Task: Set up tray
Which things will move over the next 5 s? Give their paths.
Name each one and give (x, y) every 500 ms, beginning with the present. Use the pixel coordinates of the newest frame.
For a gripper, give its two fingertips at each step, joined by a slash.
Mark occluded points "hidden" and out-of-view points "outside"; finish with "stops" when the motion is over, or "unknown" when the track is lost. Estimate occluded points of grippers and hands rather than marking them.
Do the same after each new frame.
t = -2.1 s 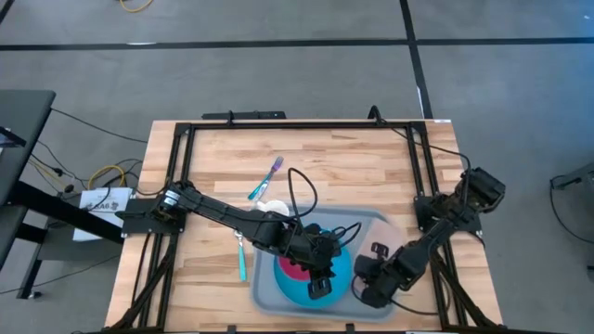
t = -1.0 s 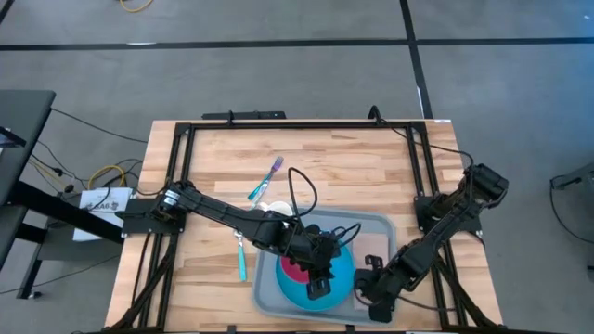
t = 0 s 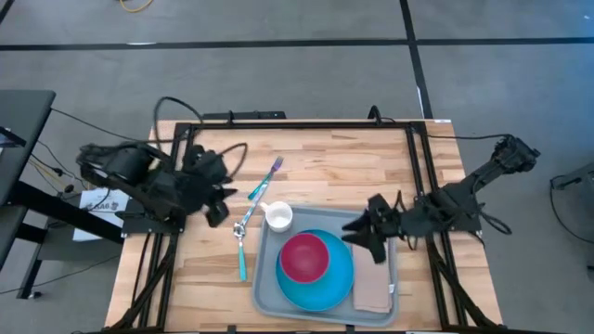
knife with teal handle: (254, 203) (254, 203) (254, 203) (255, 203) (256, 203) (257, 203) (257, 203) (254, 201) (269, 191) (316, 201) (370, 235)
iridescent fork: (265, 178) (265, 178) (265, 178) (265, 178) (265, 178) (265, 178) (265, 178) (264, 177) (261, 171) (259, 167) (259, 167)
robot's left gripper: (234, 181)/(238, 190) (224, 182)/(230, 188) (237, 203)/(243, 207) (248, 206)/(253, 210) (252, 205)/(255, 208) (253, 201)/(255, 203) (253, 201)/(258, 205) (251, 201)/(255, 204) (259, 191)/(260, 191) (317, 208)/(317, 208) (371, 245)/(372, 245)
robot's right gripper: (342, 238)/(343, 230) (329, 205)/(333, 195) (326, 179)/(333, 171) (326, 177)/(332, 170) (326, 177)/(332, 170) (326, 177)/(332, 170) (326, 178)/(332, 171) (327, 179)/(334, 172) (328, 178)/(334, 171) (346, 173)/(350, 164) (368, 160)/(373, 151)

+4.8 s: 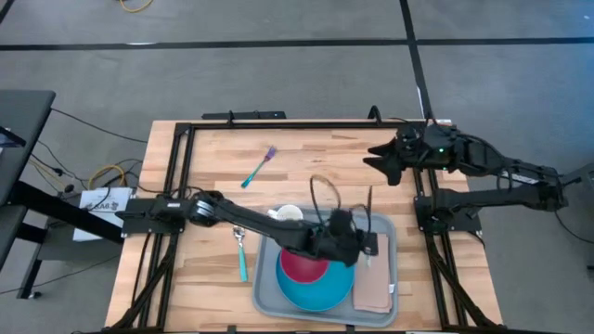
knife with teal handle: (369, 226) (370, 236) (364, 224) (361, 206) (360, 198) (359, 196) (357, 193) (356, 193) (357, 191) (357, 189) (365, 195)
robot's left gripper: (369, 233)/(369, 233) (371, 249)/(372, 249) (364, 233)/(365, 234) (361, 210)/(362, 211) (362, 206)/(362, 207) (353, 199)/(353, 199) (353, 197)/(353, 197) (353, 199)/(353, 199) (359, 195)/(360, 195) (356, 194)/(357, 194) (356, 198)/(360, 200)
robot's right gripper: (362, 161)/(366, 152) (372, 164)/(377, 155) (379, 179)/(384, 171) (377, 178)/(384, 173) (360, 172)/(370, 167) (356, 172)/(367, 167) (354, 172)/(364, 168) (354, 175)/(363, 171) (350, 173)/(358, 169) (354, 174)/(354, 174) (356, 175)/(356, 175)

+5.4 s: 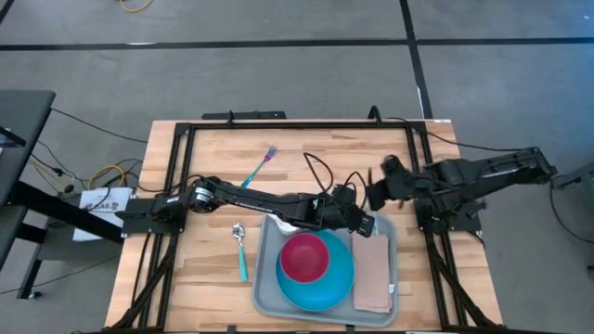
knife with teal handle: (373, 201) (389, 217) (385, 256) (381, 275) (379, 277) (381, 280) stops
robot's left gripper: (359, 209)/(365, 212) (337, 185)/(341, 187) (318, 174)/(321, 177) (317, 175)/(321, 178) (318, 181)/(322, 184) (319, 182)/(323, 185) (319, 182)/(322, 185) (281, 170)/(285, 173) (265, 135)/(270, 142) (257, 124)/(262, 131) (257, 159)/(263, 164)
robot's right gripper: (366, 187)/(366, 187) (384, 199)/(384, 199) (381, 240)/(381, 240) (375, 258)/(375, 258) (374, 261)/(376, 260) (380, 269)/(385, 267) (383, 269)/(389, 265) (376, 245)/(380, 242) (366, 222)/(369, 220) (357, 215)/(362, 215) (356, 211)/(361, 211)

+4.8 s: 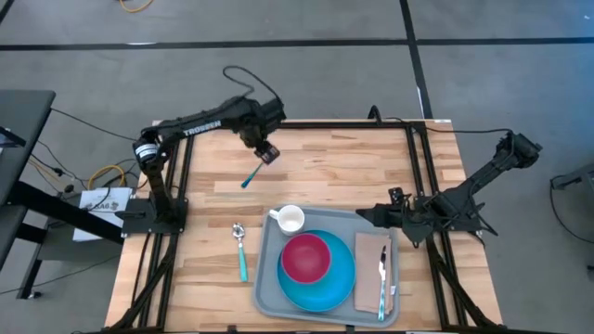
iridescent fork: (259, 167) (259, 167) (259, 167) (259, 167) (270, 166) (291, 176) (324, 195) (340, 202) (341, 207) (341, 211) (347, 220)
robot's left gripper: (257, 146)/(262, 152) (262, 159)/(267, 164) (260, 157)/(266, 161) (257, 161)/(262, 164) (266, 160)/(266, 160) (301, 164)/(301, 164) (324, 191)/(324, 191) (341, 189)/(341, 189) (340, 194)/(340, 194) (338, 199)/(338, 199) (346, 214)/(346, 214)
robot's right gripper: (356, 211)/(361, 211) (356, 211)/(361, 211) (356, 211)/(361, 211) (356, 211)/(361, 211) (356, 210)/(361, 211) (355, 184)/(360, 186) (347, 178)/(350, 173) (346, 183)/(348, 177) (342, 190)/(343, 185) (343, 191)/(345, 186) (357, 201)/(356, 195)

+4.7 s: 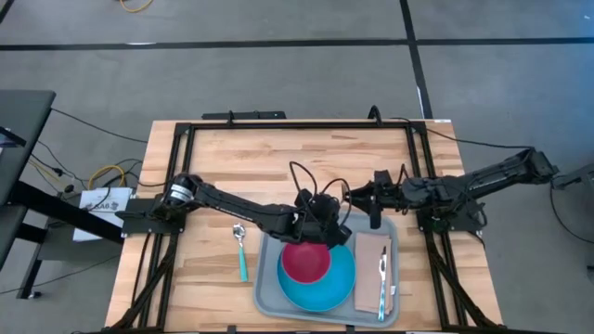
iridescent fork: (341, 212) (352, 225) (362, 227) (367, 231) (370, 236) (372, 240) (378, 253) (382, 266) (382, 279) (379, 282) (377, 282)
robot's left gripper: (339, 207)/(339, 207) (354, 218)/(354, 218) (368, 222)/(368, 222) (370, 220)/(370, 220) (369, 221)/(369, 222) (360, 223)/(364, 228) (357, 227)/(361, 231) (357, 232)/(361, 237) (352, 237)/(356, 243) stops
robot's right gripper: (344, 197)/(345, 192) (366, 212)/(365, 207) (373, 212)/(369, 206) (370, 216)/(367, 211) (365, 215)/(365, 215) (367, 223)/(367, 223) (382, 232)/(382, 232) (376, 248)/(376, 248) (377, 263)/(377, 263) stops

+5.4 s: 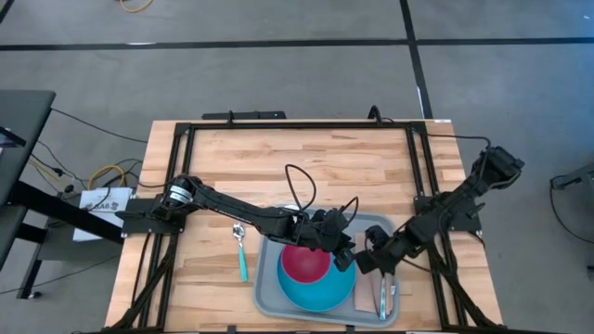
iridescent fork: (371, 280) (370, 280) (370, 280) (370, 280) (370, 280) (366, 283) (377, 284) (381, 280) (381, 279) (381, 279) (390, 279)
robot's left gripper: (351, 239)/(355, 244) (351, 239)/(355, 244) (351, 238)/(354, 243) (349, 238)/(353, 243) (349, 238)/(353, 243) (349, 238)/(353, 243) (348, 239)/(352, 243) (348, 239)/(352, 243) (348, 238)/(352, 242) (334, 247)/(338, 251) (319, 271)/(321, 274)
robot's right gripper: (364, 265)/(366, 264) (363, 264)/(365, 263) (366, 253)/(368, 251) (371, 253)/(370, 249) (366, 257)/(363, 253) (365, 256)/(363, 253) (369, 256)/(369, 256) (387, 263)/(387, 263) (393, 255)/(393, 255) (393, 248)/(393, 248) (392, 249)/(392, 249)

